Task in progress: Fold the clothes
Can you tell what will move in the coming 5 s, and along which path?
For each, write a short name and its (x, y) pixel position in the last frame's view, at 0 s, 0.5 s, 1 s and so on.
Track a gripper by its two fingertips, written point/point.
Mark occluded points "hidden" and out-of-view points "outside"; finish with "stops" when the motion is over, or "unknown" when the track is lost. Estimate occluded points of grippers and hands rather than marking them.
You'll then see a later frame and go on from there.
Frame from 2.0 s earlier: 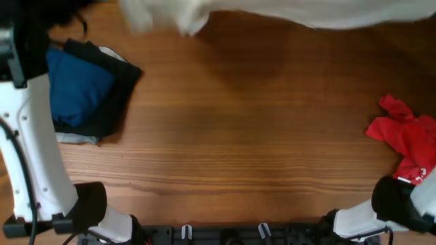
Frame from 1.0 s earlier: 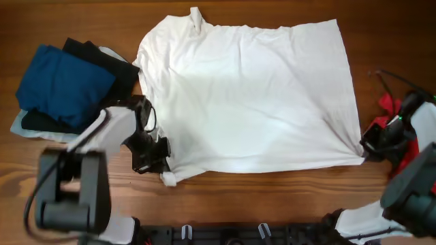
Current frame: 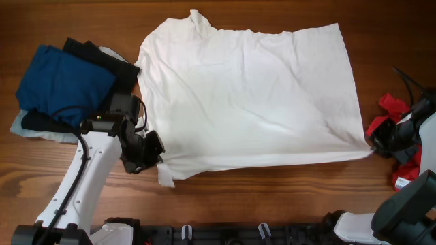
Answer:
white t-shirt: (249, 97) (245, 85) (245, 83) (245, 84) (245, 84) (245, 84) (245, 84) (245, 81) stops
robot's left gripper: (160, 162)/(161, 162) (163, 131)/(164, 130) (157, 117)/(161, 113) (164, 126)/(171, 120) (169, 132)/(178, 128) (172, 133)/(181, 129) (179, 134)/(179, 134) (165, 102)/(165, 102) (158, 103)/(158, 103) (153, 107)/(164, 101) (155, 122)/(168, 115)
robot's right gripper: (373, 149)/(373, 149) (363, 112)/(363, 112) (365, 106)/(365, 106) (358, 112)/(359, 113) (358, 114)/(359, 114) (358, 114)/(359, 114) (358, 114)/(359, 115) (359, 111)/(360, 111) (351, 98)/(351, 98) (348, 97)/(356, 103) (343, 112)/(351, 117)

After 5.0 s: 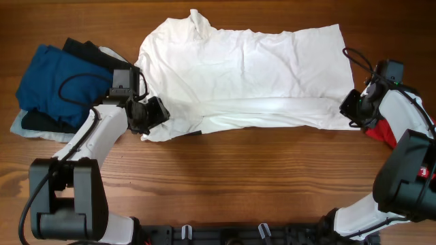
white t-shirt: (244, 78) (244, 78) (244, 79) (244, 81) (243, 83) (240, 86) stops
robot's left gripper: (155, 122)/(168, 115) (149, 137)/(164, 129) (140, 148)/(161, 136) (145, 141)/(159, 133) (137, 137)/(137, 137) (122, 145)/(122, 145) (115, 147)/(120, 144) (151, 123)/(163, 120) (197, 134)/(208, 136) (190, 129)/(195, 130) (195, 130)/(195, 130)
robot's right gripper: (343, 112)/(351, 117) (340, 120)/(347, 124) (344, 123)/(351, 128) (347, 126)/(354, 131) stops

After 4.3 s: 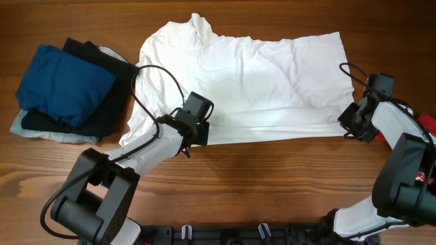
robot's left gripper: (190, 130)/(200, 132) (194, 131)/(196, 131) (191, 120)/(191, 120) (191, 119)/(191, 119) (191, 119)/(191, 119) (191, 118)/(191, 118) (189, 111)/(190, 111) (191, 111)/(194, 111) (192, 124)/(203, 125) (196, 125)/(209, 126) (196, 123)/(197, 123)
robot's right gripper: (348, 128)/(355, 133) (348, 128)/(355, 133) (349, 132)/(356, 138) (353, 122)/(363, 129) (346, 122)/(356, 129) (348, 125)/(349, 125) (355, 106)/(356, 107) stops

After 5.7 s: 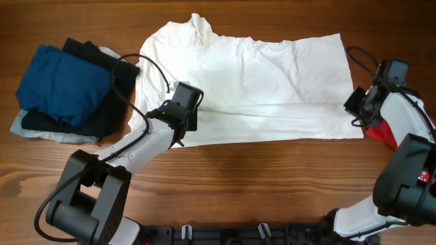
white t-shirt: (241, 88) (241, 88) (242, 88) (246, 99) (249, 105) (248, 107) (245, 111) (242, 114) stops
robot's left gripper: (174, 114)/(186, 115) (165, 134)/(180, 135) (149, 136)/(166, 134) (148, 154)/(158, 152) (153, 155)/(163, 152) (147, 142)/(157, 138) (138, 168)/(145, 161) (136, 174)/(142, 168) (128, 165)/(135, 157) (138, 129)/(154, 122) (152, 50)/(176, 48)
robot's right gripper: (351, 109)/(359, 114) (348, 131)/(360, 139) (353, 134)/(353, 135) (356, 160)/(357, 160) (362, 162)/(362, 162) (362, 161)/(362, 161) (361, 160)/(362, 161) (361, 161)/(361, 162) (357, 149)/(376, 166) (338, 123)/(359, 139) (328, 119)/(352, 136)

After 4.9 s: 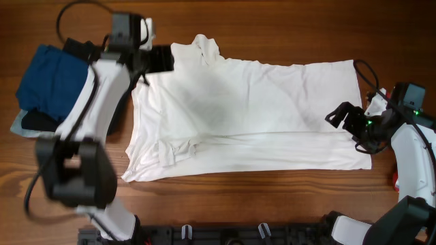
white t-shirt: (242, 114) (242, 114) (242, 114) (242, 114) (242, 116) (242, 116) (242, 116) (242, 116) (237, 124) (240, 136) (242, 145)
robot's left gripper: (148, 60)/(173, 57) (155, 50)/(178, 49) (167, 56)/(187, 57) (179, 60)/(180, 60) (173, 72)/(173, 72) (178, 73)/(178, 73) (180, 73)/(180, 73) (180, 73)/(180, 73) (174, 81)/(174, 81) (154, 103)/(154, 102) (154, 126)/(154, 126)
robot's right gripper: (328, 119)/(352, 137) (324, 117)/(349, 134) (324, 116)/(349, 133) (326, 116)/(348, 130) (345, 81)/(356, 87) (341, 65)/(362, 76) (341, 66)/(358, 73) (352, 77)/(352, 77) (356, 111)/(356, 111) (373, 123)/(373, 124) (376, 130)/(376, 130)

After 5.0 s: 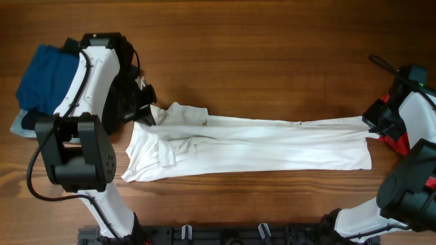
robot's left gripper: (154, 126)/(154, 126) (153, 143)/(154, 143) (156, 160)/(156, 160) (154, 166)/(156, 165) (144, 129)/(152, 124) (184, 127)/(193, 124) (185, 125)/(199, 121) (197, 135)/(208, 132) (203, 132)/(203, 132) (199, 123)/(204, 121) (201, 125)/(201, 125)
robot's right gripper: (376, 130)/(376, 130) (371, 128)/(372, 128) (371, 127)/(371, 128) (370, 127)/(370, 127) (368, 126)/(369, 127) (363, 138)/(368, 140) (360, 140)/(370, 147) (358, 138)/(369, 146) stops

